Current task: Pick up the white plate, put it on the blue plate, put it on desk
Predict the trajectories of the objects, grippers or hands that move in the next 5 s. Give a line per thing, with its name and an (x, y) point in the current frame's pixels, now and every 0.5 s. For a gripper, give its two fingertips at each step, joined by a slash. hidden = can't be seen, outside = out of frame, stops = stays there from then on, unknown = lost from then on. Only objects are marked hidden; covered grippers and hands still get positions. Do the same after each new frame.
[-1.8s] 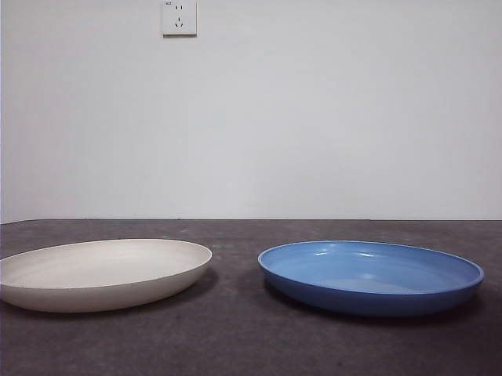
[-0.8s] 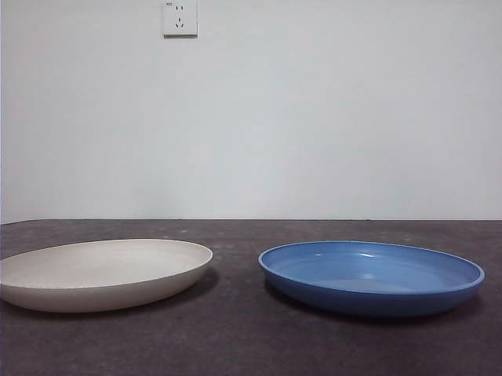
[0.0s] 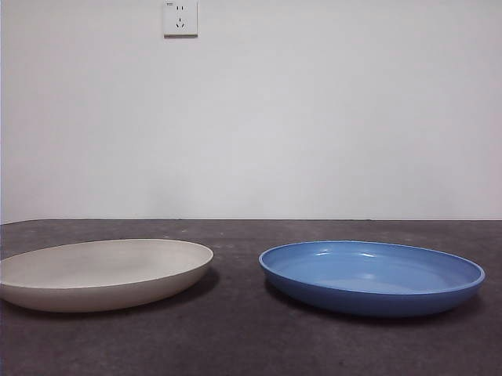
white plate: (104, 274) (104, 274) (104, 274) (104, 274) (104, 274) (104, 274) (104, 274) (104, 274) (104, 274) (106, 257) (155, 200)
left gripper: outside outside outside (0, 103)/(66, 48) (0, 216)/(74, 160) (2, 261)/(76, 208) (2, 273)/(72, 226) (7, 271)/(57, 242) (16, 267)/(35, 261) (17, 251)/(27, 250) (66, 196)/(75, 194)

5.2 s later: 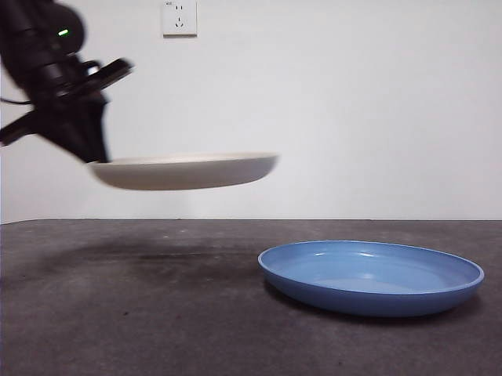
white plate: (184, 171) (294, 185) (365, 220) (362, 245) (375, 247) (369, 265) stops
left gripper: (96, 166)/(105, 163) (201, 185)/(211, 180) (260, 214)/(268, 210) (257, 232)/(266, 228) (264, 233)/(274, 230) (257, 245)/(297, 224) (240, 201)/(311, 161) (218, 125)/(283, 76) (152, 2)/(216, 0) outside outside
right gripper: outside outside outside outside outside outside outside outside outside (467, 54)/(500, 96) (421, 145)/(494, 189)

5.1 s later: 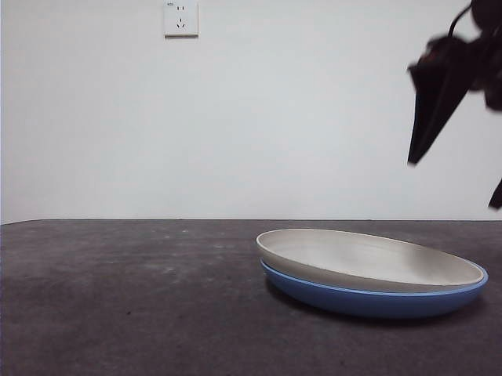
white plate: (369, 265) (369, 265) (368, 265) (365, 264) (346, 249) (279, 203) (232, 234) (237, 262) stops
blue plate: (373, 280) (373, 280) (373, 280) (371, 279) (352, 263) (284, 217) (239, 250) (242, 276) stops
right gripper: (412, 164)/(492, 208) (396, 219)/(474, 258) (402, 248)/(467, 277) (446, 268)/(464, 266) (427, 243)/(445, 238) (362, 201)/(380, 194) (322, 233)/(337, 227) (324, 267)/(343, 262) (312, 243)/(373, 262) (366, 122)/(446, 143) (405, 39)/(492, 67)

